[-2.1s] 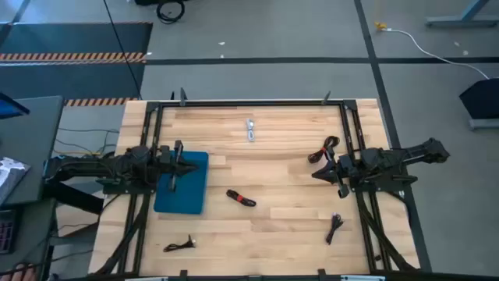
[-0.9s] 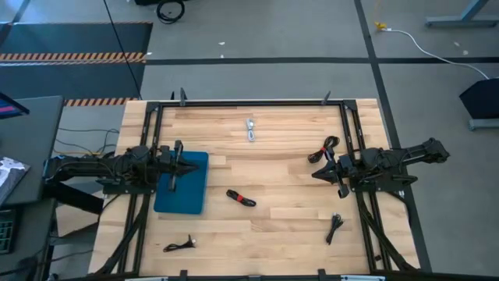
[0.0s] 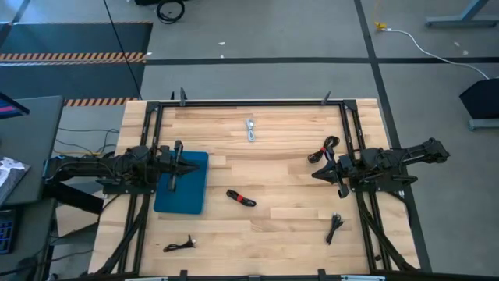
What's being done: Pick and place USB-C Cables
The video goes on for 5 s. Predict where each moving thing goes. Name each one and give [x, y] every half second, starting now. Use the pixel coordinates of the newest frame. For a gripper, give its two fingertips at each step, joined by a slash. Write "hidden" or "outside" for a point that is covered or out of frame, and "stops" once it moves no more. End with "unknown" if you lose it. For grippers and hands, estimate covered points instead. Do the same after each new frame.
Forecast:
robot's left gripper: [200, 166]/[200, 167] [200, 166]/[200, 167] [200, 166]/[200, 167] [198, 163]/[198, 163] [199, 158]/[198, 159] [198, 147]/[199, 157] [196, 147]/[198, 157] stops
robot's right gripper: [312, 176]/[311, 175] [312, 176]/[311, 175] [312, 176]/[311, 175] [315, 171]/[314, 170] [323, 149]/[323, 148] [303, 138]/[306, 128] [324, 146]/[324, 136] [326, 156]/[323, 148] [331, 161]/[326, 151] [324, 160]/[319, 150] [318, 150]/[315, 140]

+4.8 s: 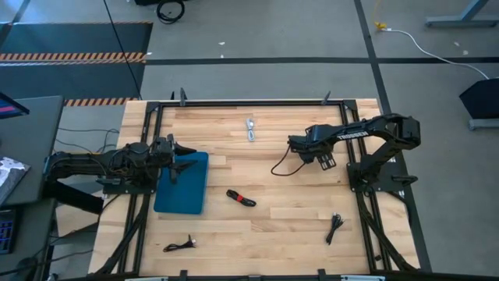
looped black cable with red strap: hidden [321, 149] [314, 149] [258, 155] [241, 159] [224, 162] [211, 165] [212, 163] [209, 162] [190, 165] [190, 177]
robot's left gripper: [197, 151]/[198, 160] [196, 151]/[198, 160] [196, 150]/[198, 159] [197, 150]/[197, 159] [200, 156]/[198, 167] [209, 161]/[207, 172] [211, 164]/[210, 169] [210, 157]/[210, 158] [196, 158]/[196, 158] [170, 170]/[171, 170] [167, 187]/[168, 188]
robot's right gripper: [323, 153]/[318, 143] [321, 152]/[317, 143] [313, 154]/[313, 152] [254, 161]/[254, 159] [224, 168]/[224, 165] [207, 172]/[206, 169] [205, 171]/[204, 166] [209, 177]/[207, 163] [238, 174]/[235, 160] [264, 167]/[262, 153] [270, 171]/[268, 158]

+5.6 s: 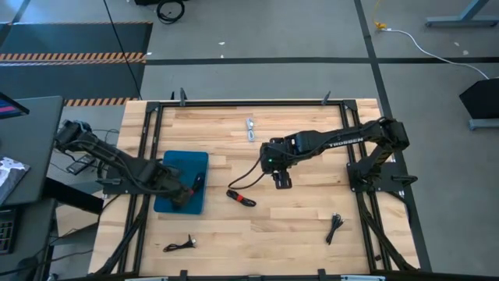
compact black cable with red strap: [241, 198] [241, 198] [241, 198] [241, 198] [238, 194] [233, 188] [230, 184] [229, 184] [219, 178] [189, 173] hidden
robot's left gripper: [168, 195]/[178, 200] [189, 173]/[194, 183] [210, 164]/[212, 176] [211, 164]/[212, 177] [210, 169]/[211, 181] [211, 177]/[212, 191] [218, 175]/[219, 191] [220, 179]/[221, 188] [208, 177]/[209, 180] [179, 169]/[180, 171] [177, 188]/[180, 190]
robot's right gripper: [272, 177]/[270, 164] [261, 199]/[257, 186] [253, 210]/[251, 197] [250, 207]/[250, 197] [248, 198]/[248, 196] [244, 180]/[244, 179] [241, 184]/[240, 183] [240, 185]/[240, 182] [244, 186]/[243, 180] [256, 186]/[256, 180] [264, 182]/[264, 176]

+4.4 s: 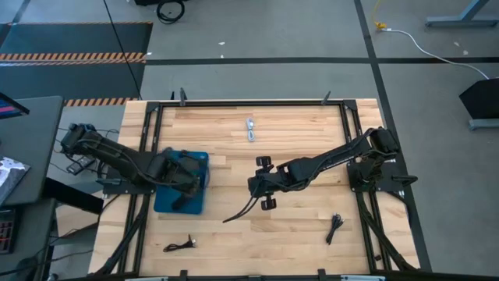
compact black cable with red strap: [189, 173] hidden [189, 187] [188, 188] stops
thin black cable: [334, 228] [334, 228] [334, 228] hidden hidden hidden hidden hidden hidden [269, 208] [246, 186]
robot's left gripper: [186, 169]/[187, 171] [174, 185]/[176, 187] [183, 190]/[187, 195] [183, 186]/[189, 195] [219, 173]/[220, 184] [231, 180]/[231, 191] [237, 182]/[237, 194] [237, 182]/[236, 194] [236, 180]/[236, 192] [235, 183]/[234, 194] [235, 185]/[234, 200]
robot's right gripper: [254, 186]/[253, 180] [264, 182]/[264, 176] [264, 173]/[264, 167] [283, 173]/[284, 164] [320, 197]/[322, 188] [341, 233]/[339, 224] [333, 235]/[327, 228] [338, 232]/[333, 225] [316, 221]/[315, 220] [266, 205]/[265, 204] [242, 186]/[242, 185]

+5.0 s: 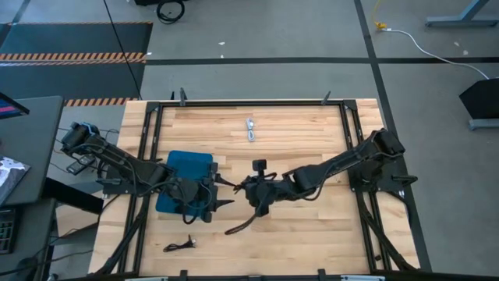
thin black cable: [246, 186] [239, 183] [231, 179] hidden hidden hidden [181, 192] stops
robot's left gripper: [235, 185]/[234, 200] [237, 177]/[237, 191] [236, 178]/[236, 180] [207, 166]/[208, 168] [184, 183]/[184, 184] [181, 179]/[186, 188] [208, 158]/[212, 169] [213, 147]/[216, 161] [209, 151]/[210, 164] [202, 154]/[203, 166] [201, 157]/[202, 169]
robot's right gripper: [242, 186]/[242, 185] [236, 182]/[236, 181] [235, 180]/[235, 173] [242, 171]/[242, 164] [245, 159]/[245, 153] [243, 139]/[245, 133] [248, 126]/[252, 120] [250, 132]/[255, 126] [246, 135]/[251, 130] [251, 129]/[256, 123] [254, 136]/[258, 131]

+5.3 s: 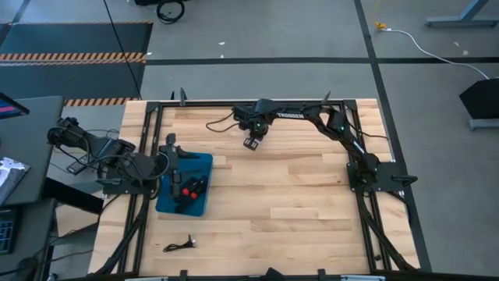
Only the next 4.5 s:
white cable: hidden hidden [215, 159] [210, 165] [208, 163] [194, 175] [176, 191] hidden hidden [176, 197]
robot's left gripper: [201, 157]/[202, 169] [198, 158]/[199, 170] [202, 154]/[203, 167] [208, 157]/[209, 175] [210, 158]/[211, 167] [198, 164]/[199, 166] [178, 190]/[179, 191] [173, 188]/[176, 194] [186, 202]/[187, 213] [173, 232]/[174, 242]
robot's right gripper: [258, 137]/[258, 137] [242, 137]/[242, 137] [225, 160]/[225, 160] [217, 164]/[217, 163] [217, 165]/[217, 164] [232, 171]/[231, 163] [239, 178]/[238, 167] [244, 191]/[241, 180] [257, 198]/[254, 187] [265, 196]/[263, 186]

